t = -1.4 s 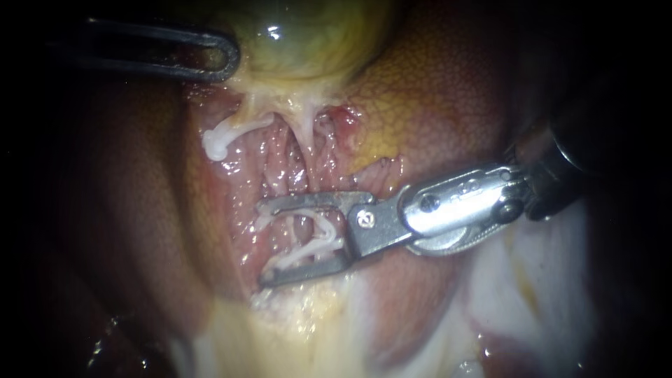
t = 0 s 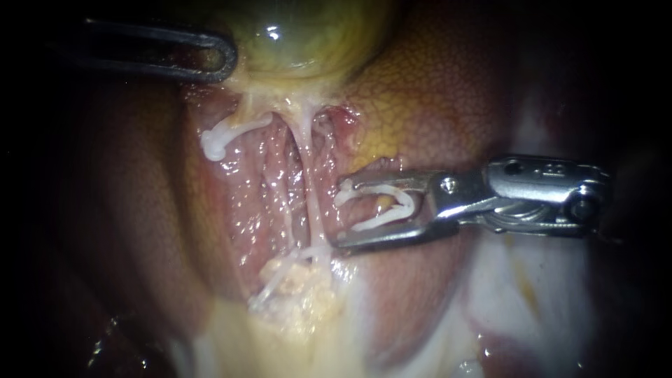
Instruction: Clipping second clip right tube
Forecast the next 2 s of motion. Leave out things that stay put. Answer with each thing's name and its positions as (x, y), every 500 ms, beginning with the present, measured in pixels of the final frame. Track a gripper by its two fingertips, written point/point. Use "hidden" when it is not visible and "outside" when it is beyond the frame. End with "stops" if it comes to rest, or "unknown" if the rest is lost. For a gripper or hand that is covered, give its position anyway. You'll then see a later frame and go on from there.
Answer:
white surgical clip: (380, 206) (353, 215) (327, 224) (312, 238) (307, 237)
right gripper: (341, 185)/(334, 245) (313, 197)/(311, 251) (286, 210)/(289, 258) (264, 228)/(274, 277) (257, 239)/(262, 256)

